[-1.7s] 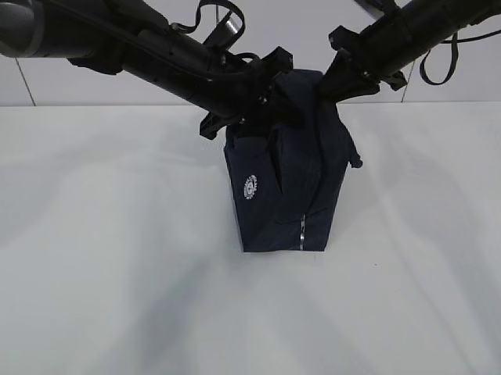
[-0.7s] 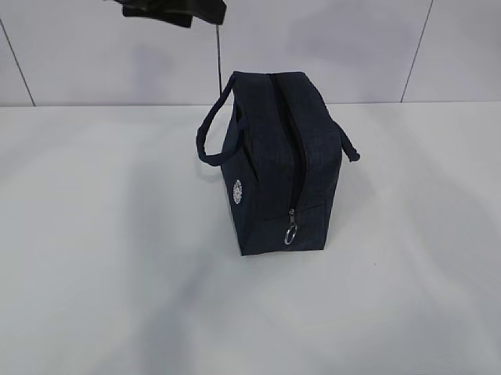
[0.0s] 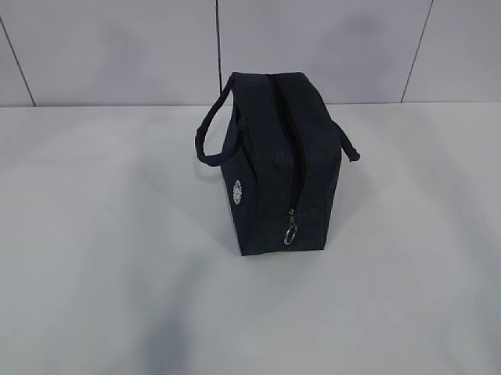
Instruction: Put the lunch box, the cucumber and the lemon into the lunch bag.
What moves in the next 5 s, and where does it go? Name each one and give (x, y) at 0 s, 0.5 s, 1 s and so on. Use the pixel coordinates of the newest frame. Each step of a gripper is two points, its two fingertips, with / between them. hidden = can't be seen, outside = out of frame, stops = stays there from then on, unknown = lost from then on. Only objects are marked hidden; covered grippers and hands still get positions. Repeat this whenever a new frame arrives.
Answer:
robot's left gripper: outside (148, 1)/(179, 13) (105, 55)/(135, 73) (105, 52)/(135, 70) (105, 52)/(135, 70) (108, 51)/(138, 68) (108, 41)/(139, 56) (109, 38)/(138, 52) stops
robot's right gripper: outside outside (468, 250)/(484, 233) (427, 260)/(444, 254) (382, 255)/(397, 248) (318, 249)/(336, 243) (284, 238)/(303, 238) (272, 238)/(302, 239) (278, 254)/(308, 256) (277, 251)/(307, 255) (269, 250)/(298, 253)

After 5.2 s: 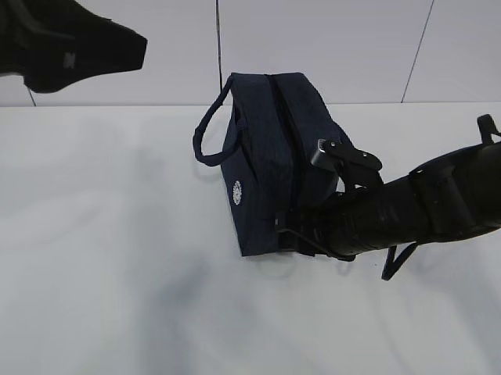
navy zippered lunch bag: (280, 163) (282, 163) (282, 163) (279, 162) (276, 162) (274, 162) stops
robot's left gripper: (111, 38)/(138, 51) (112, 49)/(138, 61) stops
robot's right gripper: (272, 250)/(295, 253) (277, 252)/(290, 253) (280, 256)/(281, 256) (274, 237)/(274, 237) (272, 242)/(272, 242) (281, 239)/(282, 239) (264, 253)/(289, 253) (244, 241)/(271, 245) (250, 246)/(266, 249) (257, 252)/(257, 252) (256, 239)/(257, 239)

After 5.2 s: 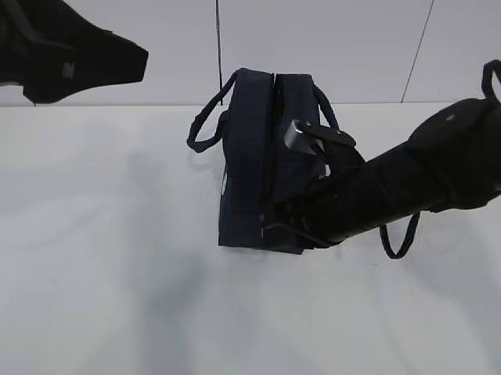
robot's left gripper: (113, 52)/(139, 64) (113, 52)/(139, 64) (113, 52)/(139, 64) (113, 52)/(139, 64) (128, 70)/(153, 83) (128, 69)/(154, 81) (126, 67)/(151, 80) (125, 63)/(151, 77) stops
robot's right gripper: (260, 249)/(260, 249) (272, 231)/(272, 231) (272, 203)/(272, 203) (272, 161)/(273, 161) (274, 147)/(275, 147) (257, 191)/(278, 184) (243, 226)/(271, 224) (245, 210)/(270, 210) (257, 212)/(258, 212) (258, 220)/(258, 220) (269, 205)/(270, 205)

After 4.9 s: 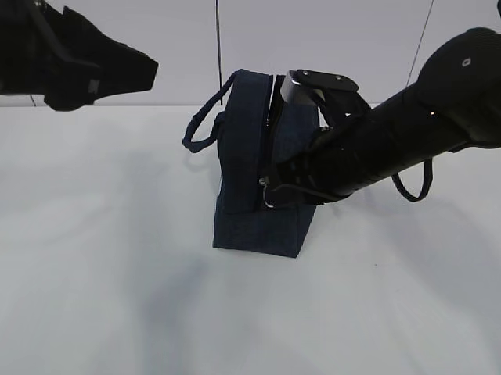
robot's left gripper: (125, 60)/(151, 74) (125, 60)/(151, 74) (125, 60)/(151, 74) (68, 32)/(94, 43) outside/(6, 31) outside/(19, 58) (10, 62)/(37, 73) stops
robot's right gripper: (267, 206)/(267, 206) (272, 197)/(273, 197) (271, 231)/(286, 220) (272, 239)/(287, 227) (264, 216)/(278, 204) (268, 248)/(281, 222) (259, 243)/(274, 219) (251, 226)/(266, 203) (247, 227)/(262, 204) stops

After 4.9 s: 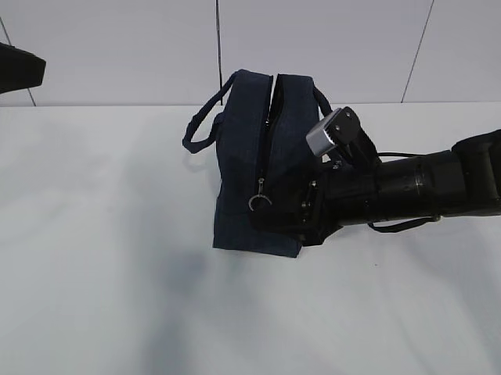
navy zippered lunch bag: (267, 163) (267, 163) (266, 163) (263, 162) (263, 162) (262, 162) (262, 162) (262, 162) (261, 161) (256, 164) (255, 163)
robot's left gripper: (11, 59)/(38, 70) (11, 59)/(38, 70) (11, 59)/(38, 71) (17, 65)/(44, 77) (17, 65)/(44, 77) (17, 65)/(44, 77) (17, 65)/(44, 77) (17, 65)/(44, 77) (17, 65)/(44, 77) (20, 69)/(47, 79) (57, 106)/(82, 113)
robot's right gripper: (245, 226)/(260, 205) (238, 236)/(252, 215) (237, 239)/(250, 219) (234, 218)/(248, 199) (234, 223)/(245, 209) (233, 229)/(243, 216) (233, 220)/(238, 213) (235, 216)/(236, 216) (232, 203)/(233, 203) (232, 177)/(232, 177) (231, 164)/(231, 164)

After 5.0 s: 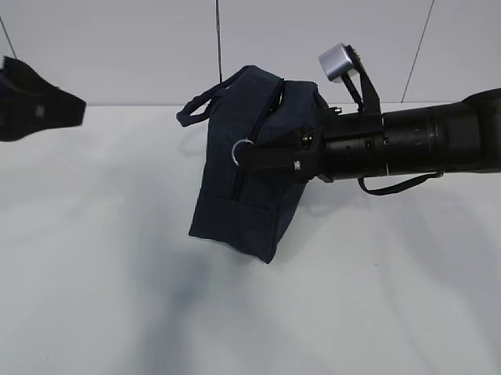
navy zippered lunch bag: (255, 163) (251, 175) (251, 176) (254, 177) (253, 177) (251, 176) (250, 175) (249, 174) (248, 174) (251, 175) (253, 177)
robot's left gripper: (57, 106)/(82, 113) (165, 167)/(187, 180) (180, 194)/(201, 207) (184, 209)/(208, 227) (199, 197)/(222, 212) (204, 179)/(223, 190) (215, 189)/(216, 189) (215, 193)/(215, 194) (215, 201)/(215, 201) (217, 207)/(217, 207) (219, 218)/(219, 218)
robot's right gripper: (231, 164)/(231, 164) (233, 162)/(233, 162) (235, 161)/(236, 161) (238, 161)/(238, 161) (239, 161)/(239, 161) (239, 159)/(239, 159) (239, 160)/(240, 159) (235, 133)/(235, 132) (239, 101)/(239, 101) (255, 78)/(256, 78) (273, 67)/(274, 67)

